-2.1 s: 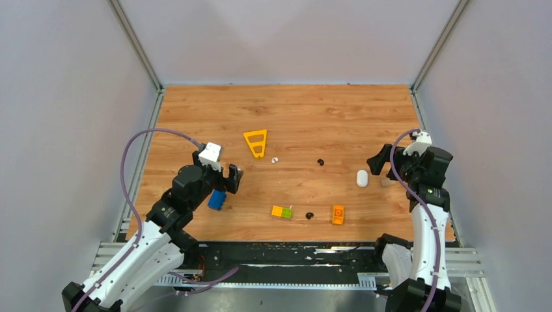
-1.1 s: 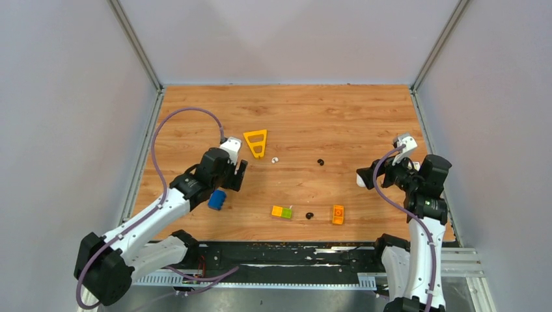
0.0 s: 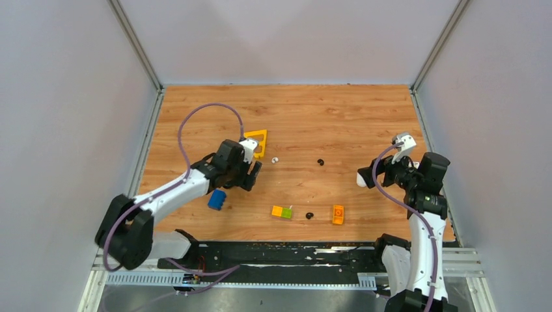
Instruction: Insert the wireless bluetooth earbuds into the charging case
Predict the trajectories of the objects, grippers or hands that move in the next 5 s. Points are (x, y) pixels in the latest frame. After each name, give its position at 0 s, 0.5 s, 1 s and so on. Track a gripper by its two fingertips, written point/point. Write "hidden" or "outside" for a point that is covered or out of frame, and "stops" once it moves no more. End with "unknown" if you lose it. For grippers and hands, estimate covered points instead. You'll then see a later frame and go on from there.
white charging case: (362, 178) (362, 178) (362, 178) (354, 177) (354, 173) (353, 173) hidden hidden (331, 181) stops
robot's left gripper: (237, 174)/(254, 182) (259, 162)/(271, 175) (259, 166)/(272, 179) (259, 166)/(272, 179) (260, 167)/(272, 180) (260, 168)/(272, 181) (261, 171)/(273, 183) (284, 177)/(295, 182) (326, 173)/(336, 176) (327, 181)/(335, 183) (329, 183)/(333, 184)
robot's right gripper: (359, 169)/(379, 161) (368, 169)/(379, 167) (372, 179)/(384, 172) (359, 181)/(370, 170) (352, 176)/(360, 164) (349, 182)/(355, 172) (346, 176)/(351, 168) (331, 183)/(335, 174) (329, 190)/(332, 180) stops

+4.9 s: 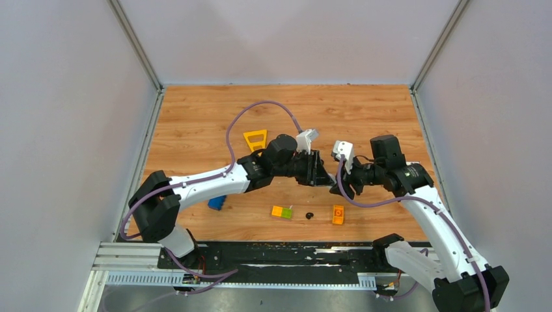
white charging case: (332, 181) (310, 190) (296, 180) (300, 185) (298, 185) (298, 187) (299, 190) stops
robot's left gripper: (329, 182)/(333, 183) (306, 188)/(309, 193) (295, 178)/(297, 185) (300, 183)/(302, 190) (296, 182)/(301, 197) (297, 189)/(299, 198) (299, 187)/(301, 194) (300, 189)/(302, 197) stops
robot's right gripper: (330, 191)/(333, 180) (316, 182)/(316, 168) (303, 183)/(300, 173) (305, 193)/(303, 187) (308, 193)/(307, 186) (308, 191)/(307, 184) (308, 196)/(307, 189) stops

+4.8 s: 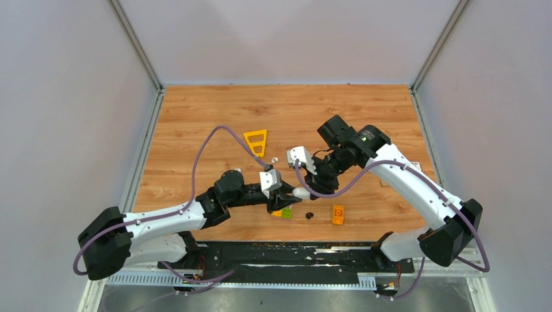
white charging case: (301, 193) (301, 194) (300, 194) (301, 193) (301, 193) (302, 192) (304, 192) (304, 192) (296, 187) (270, 175) (267, 179)
robot's left gripper: (300, 192)/(302, 198) (300, 191)/(302, 199) (302, 195)/(303, 200) (302, 195)/(303, 201) (304, 194)/(305, 199) (303, 195)/(304, 200) (303, 196)/(304, 201) (303, 195)/(304, 201) (298, 193)/(299, 199) (268, 179)/(271, 184) (266, 184)/(269, 189)
robot's right gripper: (311, 198)/(310, 192) (310, 199)/(309, 192) (309, 199)/(307, 189) (308, 190)/(307, 179) (309, 199)/(306, 183) (307, 185)/(306, 174) (316, 172)/(314, 160) (315, 194)/(313, 181) (312, 180)/(311, 168) (300, 155)/(301, 148) (281, 142)/(281, 138)

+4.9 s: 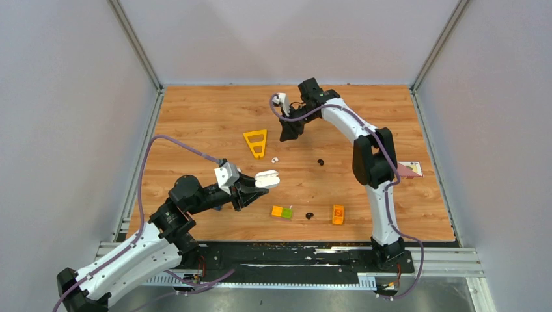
robot's right gripper: (281, 140)/(282, 136) (275, 148)/(276, 144) (274, 152)/(274, 149) (274, 155)/(274, 151) (274, 158)/(275, 154) (274, 159)/(274, 156) (276, 164)/(276, 161) stops

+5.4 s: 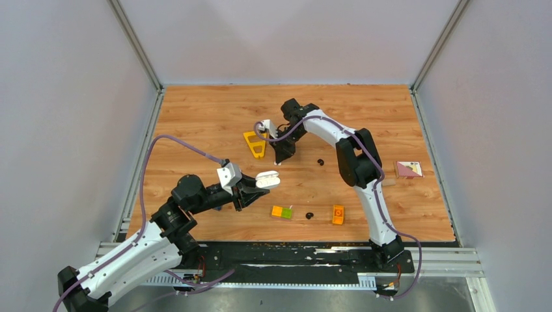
white earbud: (278, 163) (283, 159) (296, 159) hidden hidden hidden hidden hidden hidden hidden hidden
robot's right gripper: (278, 162)/(278, 161) (289, 150)/(289, 149) (308, 147)/(308, 145) (282, 180)/(282, 178) (268, 181)/(268, 179) (263, 187)/(263, 185) (265, 184)/(264, 182) (265, 186)/(264, 184) (265, 186)/(264, 184) (265, 187)/(265, 185) (269, 192)/(267, 185)

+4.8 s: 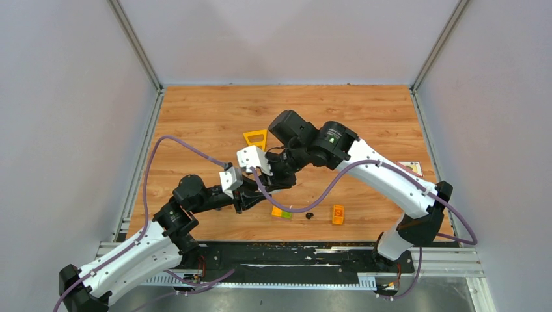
white charging case: (271, 184) (270, 184) (266, 181) (256, 173) (252, 173) (251, 174) (249, 176) stops
white earbud: hidden (275, 184) (271, 181) (261, 173) (258, 173) (257, 174) (255, 176) stops
robot's left gripper: (269, 188)/(271, 193) (269, 187)/(271, 193) (268, 187)/(269, 192) (256, 176)/(258, 182) (254, 177)/(255, 183) (253, 178)/(255, 184) (252, 180)/(253, 186) stops
robot's right gripper: (267, 191)/(265, 185) (284, 160)/(283, 154) (289, 138)/(290, 135) (249, 158)/(250, 155) (235, 156)/(241, 149) (232, 166)/(237, 160) (236, 168)/(241, 162) (254, 173)/(260, 166) (269, 175)/(274, 167) (263, 183)/(263, 173) (258, 186)/(255, 176)

